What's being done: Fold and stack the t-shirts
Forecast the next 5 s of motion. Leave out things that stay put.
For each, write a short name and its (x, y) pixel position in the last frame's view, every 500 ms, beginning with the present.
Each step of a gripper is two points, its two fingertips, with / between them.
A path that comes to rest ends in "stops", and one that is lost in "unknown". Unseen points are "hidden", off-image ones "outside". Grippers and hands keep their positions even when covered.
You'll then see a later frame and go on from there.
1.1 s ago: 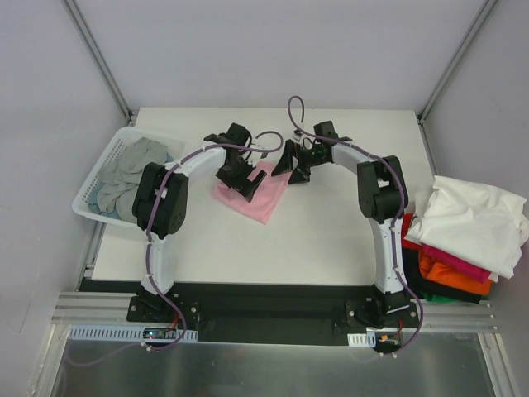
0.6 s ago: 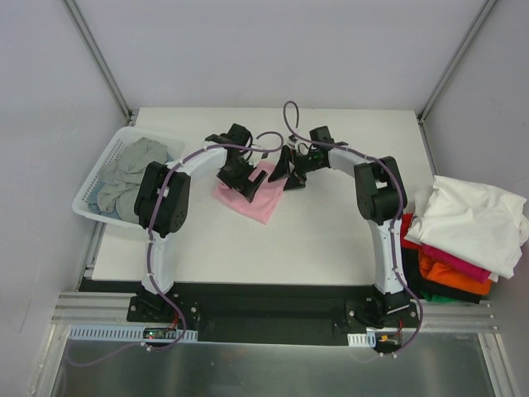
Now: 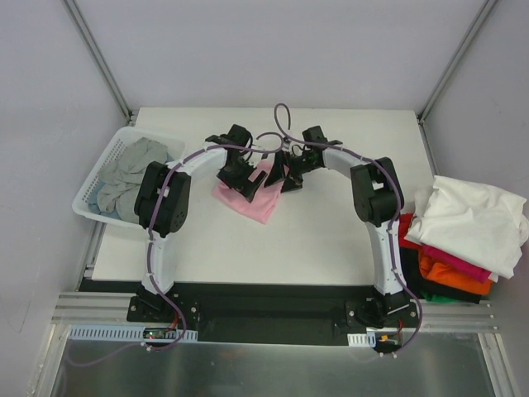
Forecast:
pink folded t-shirt: (251, 191) (250, 191) (253, 191) (266, 191) (291, 190) (319, 190) (359, 194) (390, 196) (415, 195) (439, 194) (461, 205)
robot's left gripper: (234, 188)/(252, 201) (233, 188)/(252, 201) (233, 188)/(252, 201) (231, 179)/(250, 194) (227, 169)/(246, 186) (226, 169)/(244, 186) (226, 172)/(245, 189) (227, 178)/(245, 195) (228, 179)/(246, 196) stops
robot's right gripper: (265, 186)/(277, 192) (268, 188)/(274, 191) (272, 192)/(273, 192) (290, 190)/(291, 190) (312, 187)/(312, 187) (336, 187)/(336, 187) (370, 188)/(370, 188) (402, 193)/(403, 193) (444, 189)/(445, 189) (471, 198)/(472, 198) (502, 220)/(504, 220)

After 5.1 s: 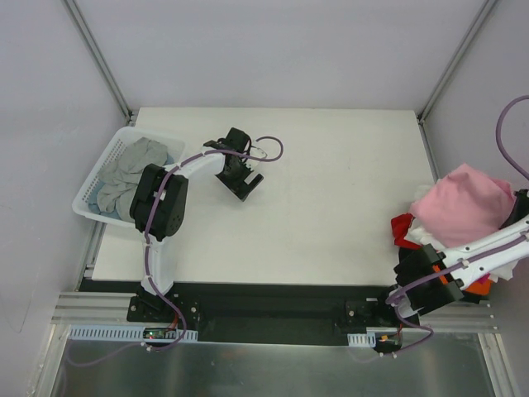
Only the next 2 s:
pink folded t-shirt: (465, 207) (462, 212) (462, 215) (466, 217) (470, 219)
robot's left gripper: (228, 183)/(245, 199) (227, 185)/(244, 201) (227, 183)/(244, 200) (224, 173)/(243, 190) (217, 163)/(239, 179)
robot's right gripper: (505, 228)/(506, 228) (492, 244)/(496, 246) (485, 217)/(523, 224) (400, 187)/(433, 181) (333, 180)/(358, 167)

